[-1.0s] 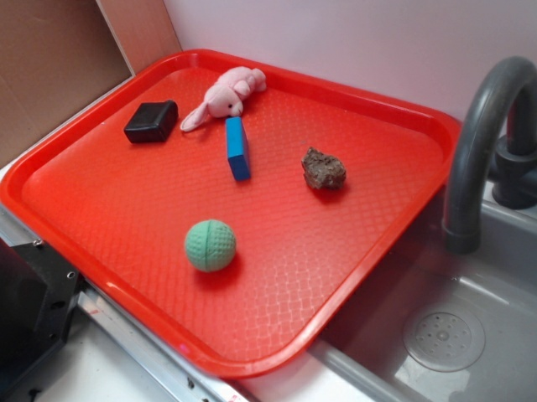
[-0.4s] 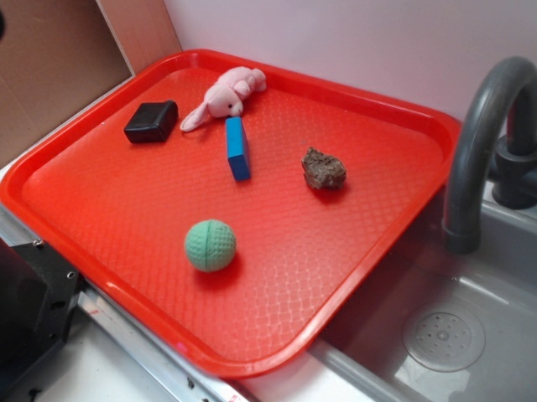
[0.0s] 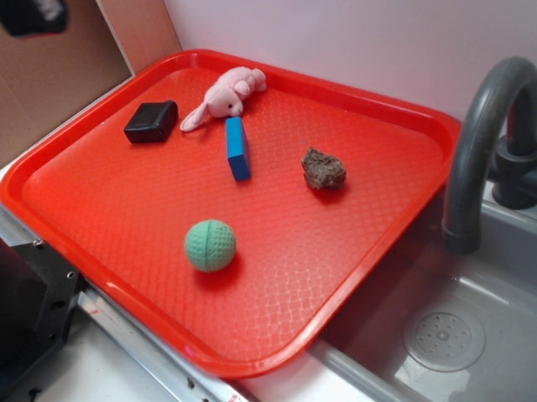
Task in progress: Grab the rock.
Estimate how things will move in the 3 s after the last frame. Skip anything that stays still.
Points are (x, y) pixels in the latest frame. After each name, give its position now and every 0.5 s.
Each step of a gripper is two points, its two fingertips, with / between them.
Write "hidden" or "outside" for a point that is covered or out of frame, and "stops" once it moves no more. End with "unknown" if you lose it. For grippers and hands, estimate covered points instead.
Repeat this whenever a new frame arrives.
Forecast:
brown rock: (323, 169) (323, 169) (323, 169) (324, 169) (327, 169) (316, 160) (267, 106)
robot's right gripper: outside/(67, 37) (116, 79)/(197, 54) (237, 118)/(308, 90) (288, 162)/(356, 144) (301, 188)/(368, 174) (313, 185)/(362, 174) (247, 111)/(297, 101)

